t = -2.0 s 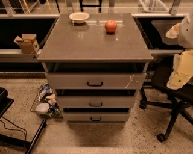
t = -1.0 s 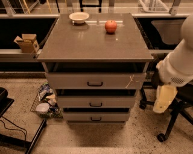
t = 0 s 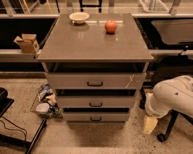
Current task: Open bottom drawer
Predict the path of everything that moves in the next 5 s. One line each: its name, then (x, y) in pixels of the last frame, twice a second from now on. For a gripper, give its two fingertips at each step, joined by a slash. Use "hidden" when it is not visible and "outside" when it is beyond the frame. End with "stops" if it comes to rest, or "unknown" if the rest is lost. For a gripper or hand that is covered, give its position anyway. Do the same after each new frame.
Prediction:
white robot gripper with yellow fingers: (147, 133)/(147, 95) (145, 133)/(146, 96) (137, 137)/(137, 102) (128, 140)/(127, 109) (124, 140)/(123, 111) (123, 140)/(122, 112) (121, 139)/(120, 112) (121, 137)/(120, 112) (121, 135)/(119, 111) (119, 134)/(118, 111) (116, 133)/(116, 111)

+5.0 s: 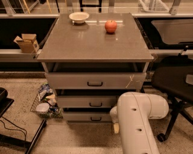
gray bottom drawer with black handle: (96, 114) (96, 115) (96, 116) (96, 118) (96, 119) (96, 120) (96, 121) stops
white robot gripper with yellow fingers: (116, 133)/(116, 111) (115, 129)/(115, 114) (115, 124)/(115, 120) (116, 125)/(115, 121) (116, 126)/(116, 123) (117, 127)/(117, 125) (118, 129)/(117, 126) (118, 131)/(118, 128) (119, 133)/(118, 126) (119, 137)/(118, 123) (119, 140)/(118, 119)

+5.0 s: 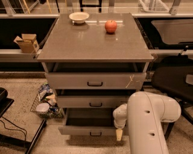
gray bottom drawer with black handle: (96, 122) (96, 122) (96, 124) (96, 126) (96, 127) (96, 127) (96, 127) (96, 127) (96, 127) (96, 127) (95, 129)
white robot gripper with yellow fingers: (119, 140)/(118, 119) (119, 143)/(118, 124) (119, 145)/(119, 131) (119, 147)/(118, 138) (118, 150)/(118, 140) (119, 152)/(119, 138) (119, 153)/(119, 133) (120, 153)/(120, 130) (120, 153)/(120, 130) (120, 153)/(120, 137) (120, 153)/(120, 143)

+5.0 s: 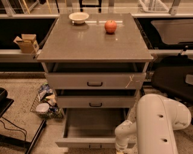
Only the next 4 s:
gray bottom drawer with black handle: (95, 129) (95, 130) (95, 131) (95, 131) (95, 132) (95, 133) stops
white robot gripper with yellow fingers: (120, 153)/(120, 143) (120, 153)/(120, 145) (119, 153)/(119, 147) (119, 153)/(119, 149) (119, 153)/(119, 151) (119, 153)/(119, 153) (118, 153)/(118, 153) (119, 153)/(119, 153) (120, 153)/(119, 152)

